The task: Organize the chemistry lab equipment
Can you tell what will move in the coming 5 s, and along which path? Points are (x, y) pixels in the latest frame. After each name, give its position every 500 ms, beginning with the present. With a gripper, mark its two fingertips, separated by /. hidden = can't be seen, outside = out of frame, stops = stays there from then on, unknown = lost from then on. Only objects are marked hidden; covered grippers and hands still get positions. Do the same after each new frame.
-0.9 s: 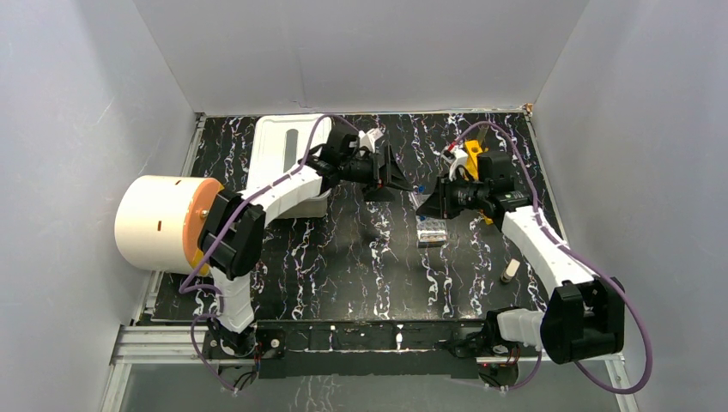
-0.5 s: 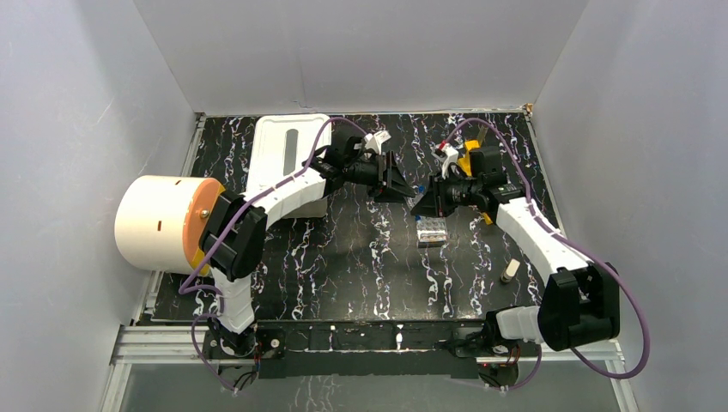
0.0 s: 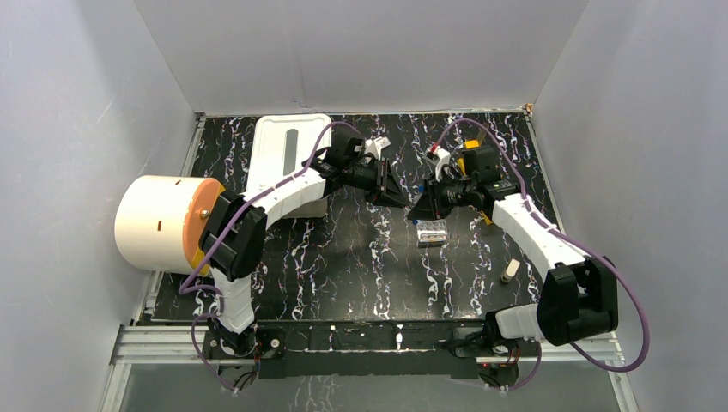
clear test tube with blue cap: (411, 205) (409, 197) (408, 158) (408, 152) (418, 156) (439, 165) (444, 197) (431, 197) (426, 196) stops
robot's left gripper: (407, 206)/(409, 204) (404, 196)/(405, 195) (401, 150)/(403, 148) (403, 144)/(404, 142) (403, 147)/(403, 145) (370, 174)/(387, 155) (342, 180)/(367, 176) (331, 183)/(359, 183) stops
robot's right gripper: (408, 215)/(410, 214) (401, 201)/(417, 197) (413, 162)/(419, 173) (417, 150)/(417, 155) (416, 152)/(417, 154) (431, 145)/(433, 146) (455, 188)/(459, 189) (434, 197)/(438, 197) (424, 195)/(427, 195) stops

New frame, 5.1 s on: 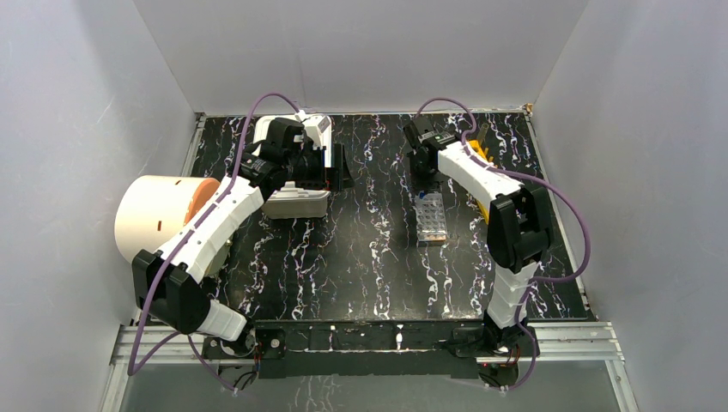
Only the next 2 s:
robot's left gripper: (326, 183)/(355, 185) (324, 183)/(354, 184) (302, 177)/(336, 174) (254, 175)/(294, 170) (236, 166)/(278, 161)
robot's right gripper: (418, 193)/(425, 193) (412, 192)/(430, 192) (424, 174)/(457, 173) (475, 163)/(515, 167) (500, 154)/(543, 162)

